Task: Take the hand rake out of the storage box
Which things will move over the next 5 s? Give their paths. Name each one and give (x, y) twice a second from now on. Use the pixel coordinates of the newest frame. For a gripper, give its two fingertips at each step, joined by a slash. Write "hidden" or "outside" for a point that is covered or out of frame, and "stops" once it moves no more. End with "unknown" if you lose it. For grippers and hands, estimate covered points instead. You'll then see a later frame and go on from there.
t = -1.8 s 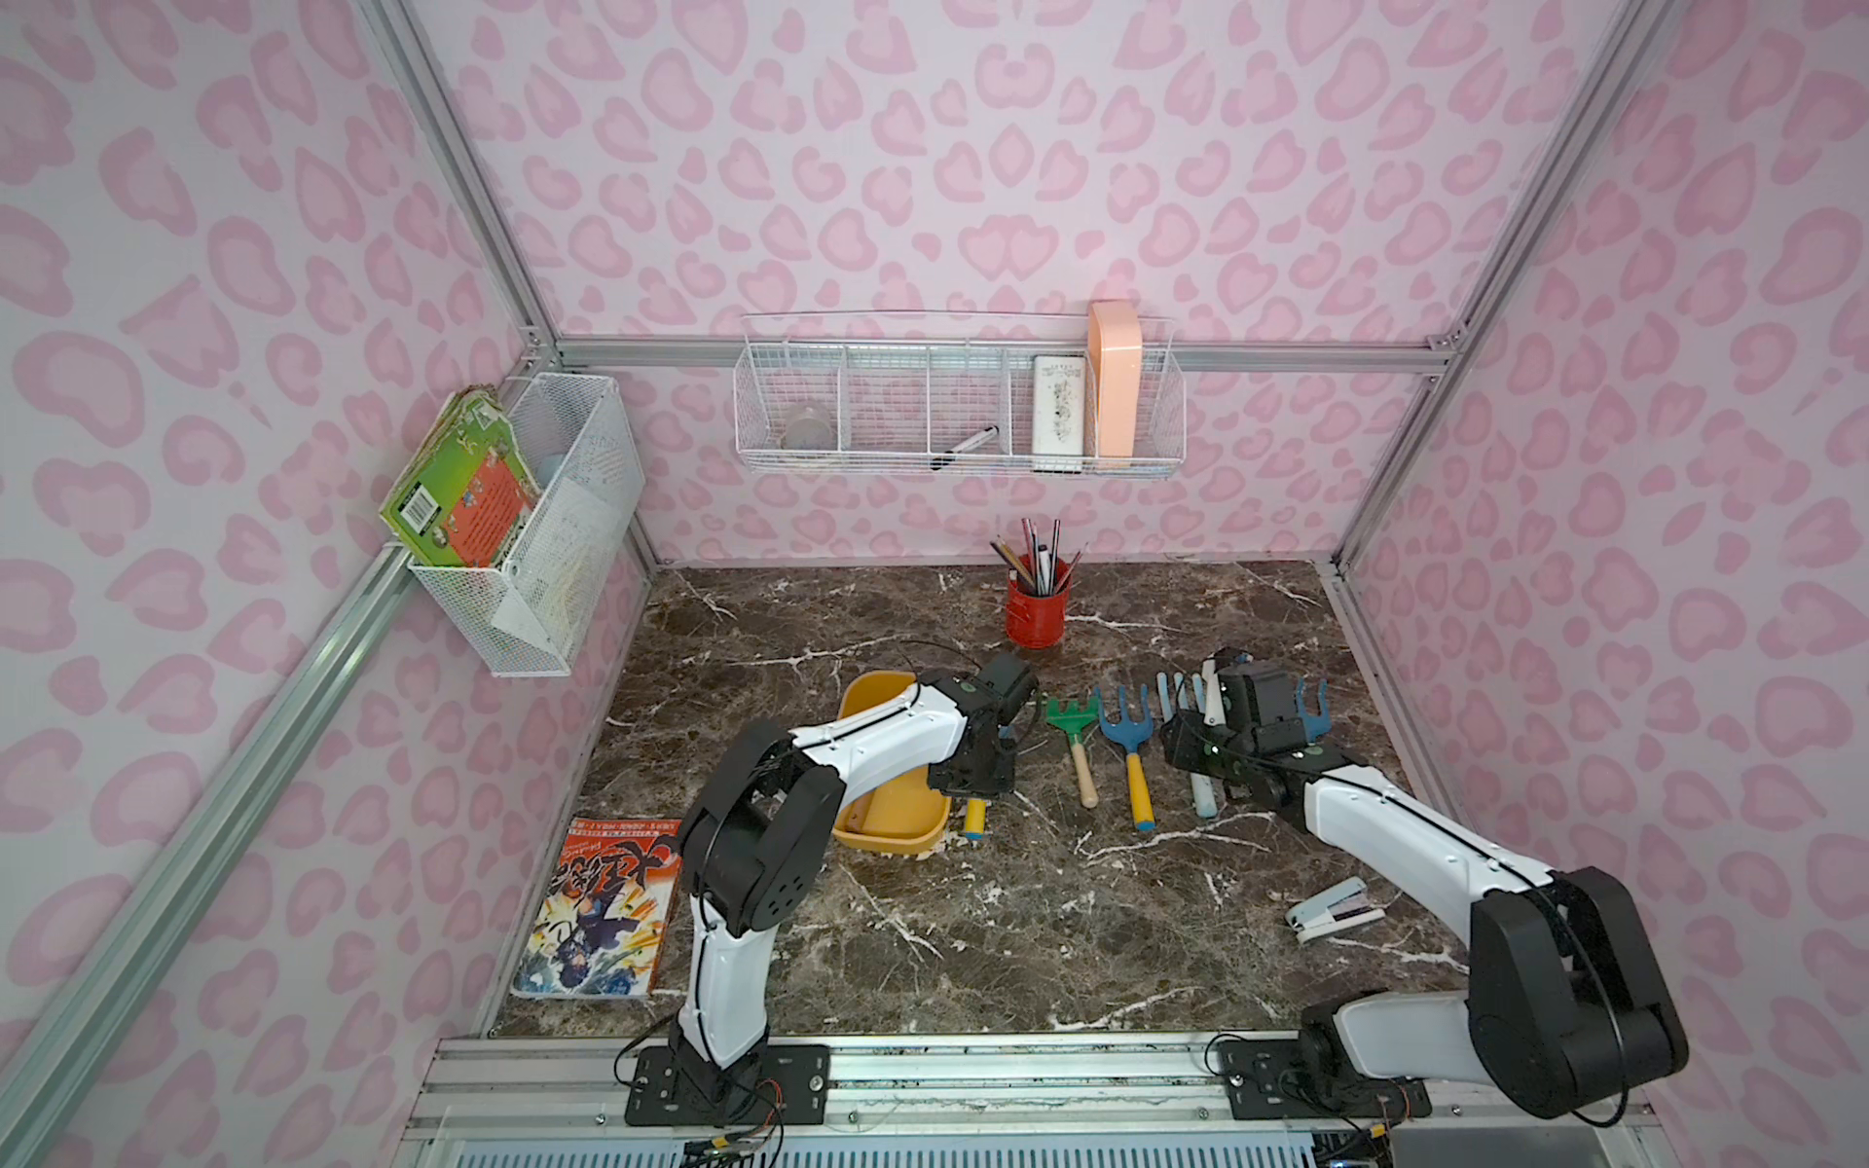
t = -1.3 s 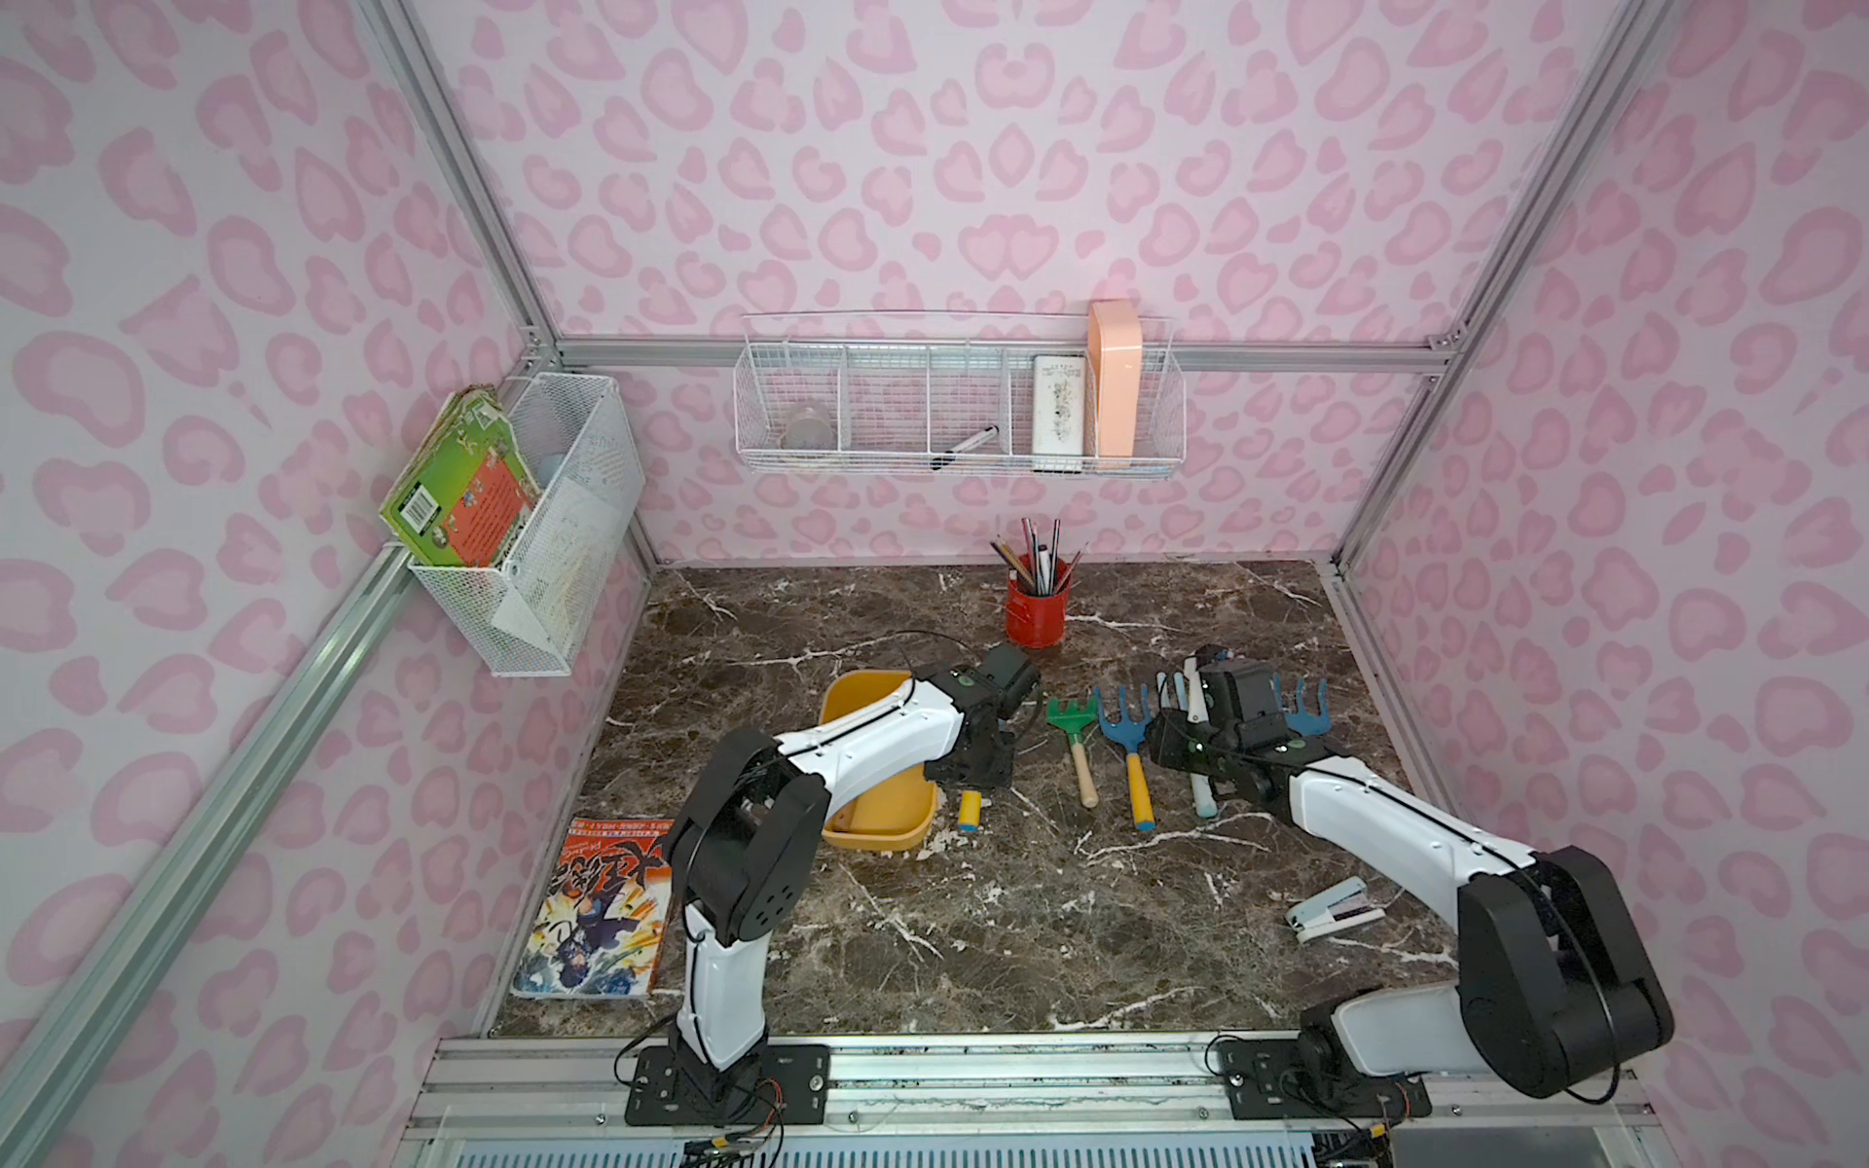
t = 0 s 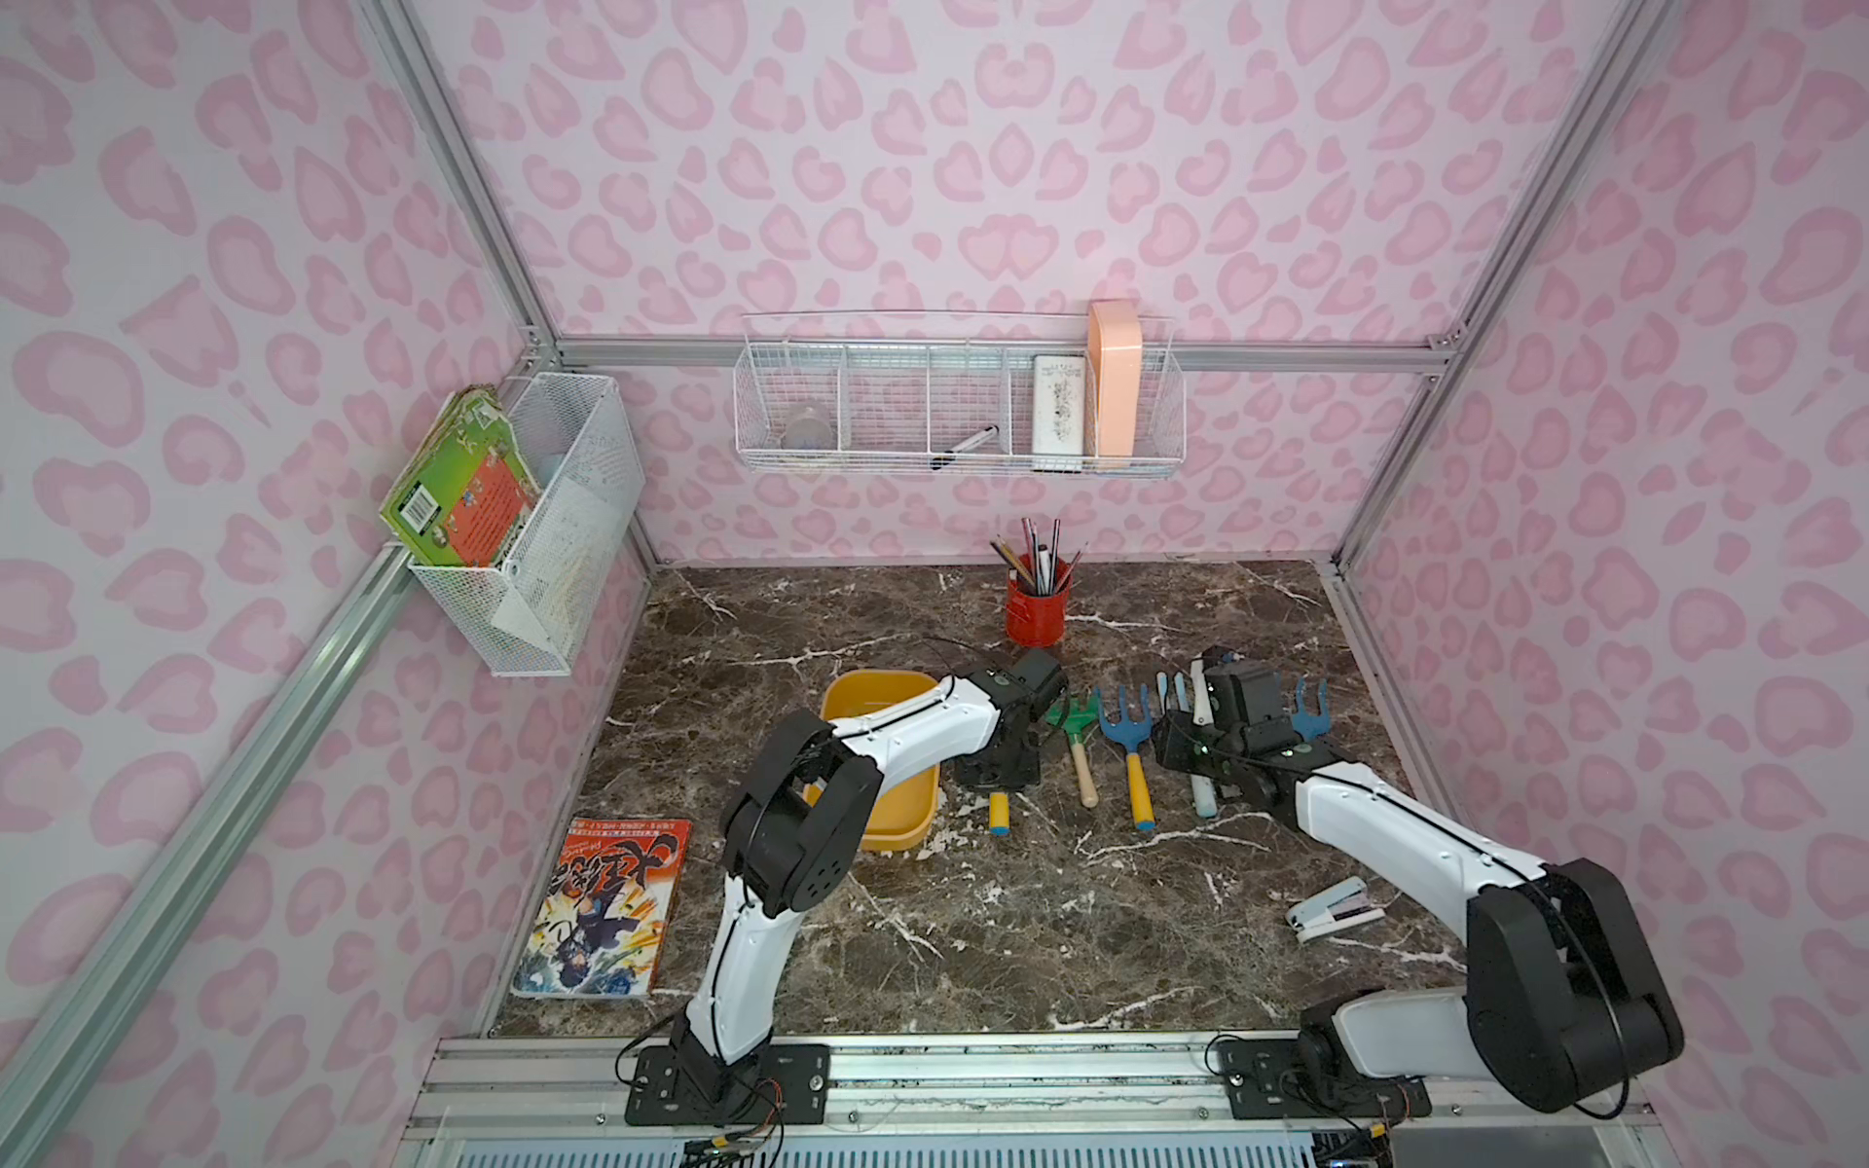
light green rake with wooden handle: hidden hidden hidden hidden hidden (859, 774) (859, 774) (859, 773) (859, 764) (861, 742) (975, 739)
left gripper: (987, 785)/(1010, 785) (990, 788)/(1013, 788) (985, 788)/(1018, 788) (979, 772)/(1022, 772) (948, 751)/(992, 751) (900, 740)/(944, 740) (867, 762)/(909, 762) (842, 781)/(879, 781) (845, 783)/(868, 783) (847, 756)/(870, 756) (961, 753)/(984, 756)

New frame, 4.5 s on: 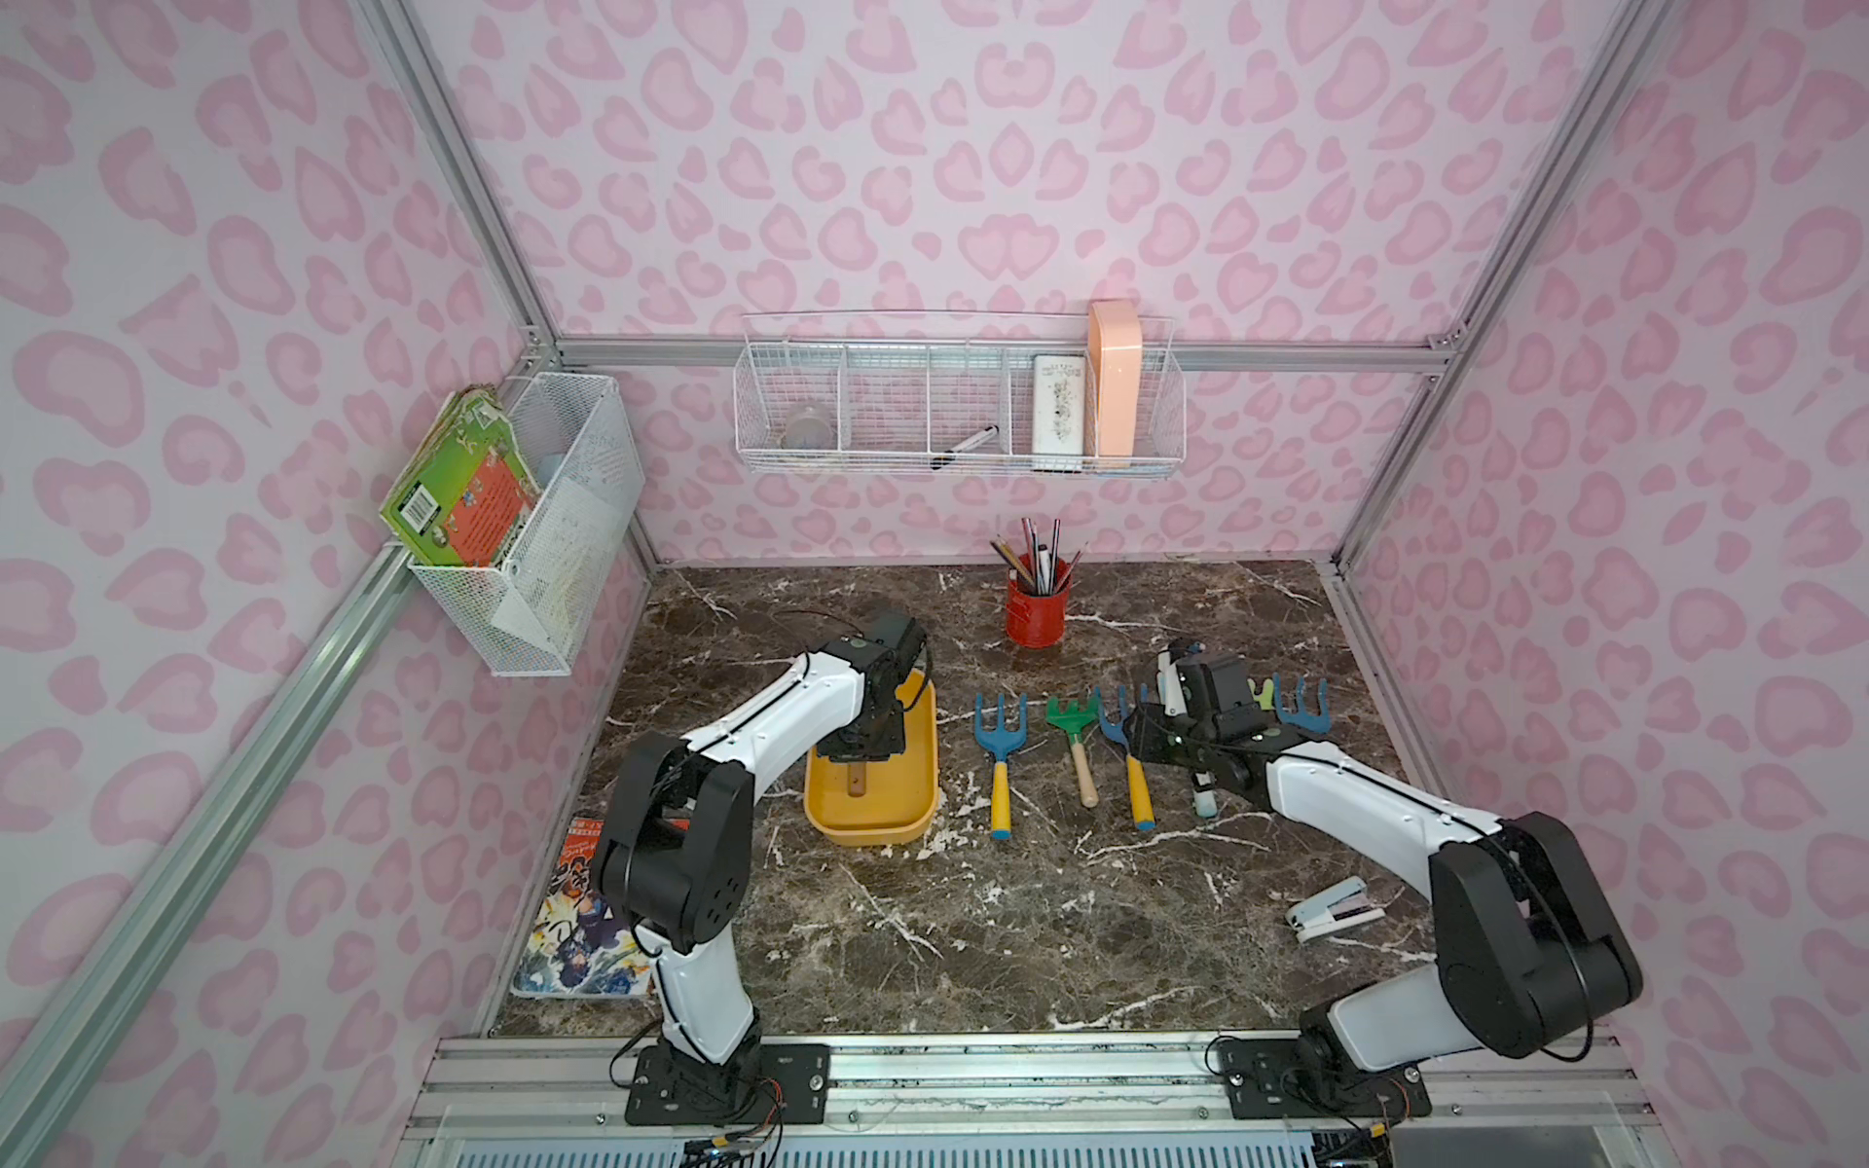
light green rake with wooden handle: (861, 742) (975, 739) (946, 750) stops
left gripper: (847, 756)/(870, 756) (961, 753)/(984, 756) (932, 765)/(955, 765) (929, 770)/(953, 770) (929, 771)/(952, 771) (926, 769)/(966, 769) (909, 733)/(953, 735) (854, 731)/(898, 734) (783, 750)/(826, 753) (765, 723)/(818, 726) (767, 720)/(819, 721)
right gripper: (1130, 750)/(1139, 715) (1148, 753)/(1157, 718) (1151, 759)/(1159, 724) (1148, 757)/(1157, 722) (1148, 756)/(1157, 721) (1148, 756)/(1157, 721) (1177, 744)/(1187, 709) (1220, 742)/(1245, 717) (1267, 748)/(1311, 736) stops

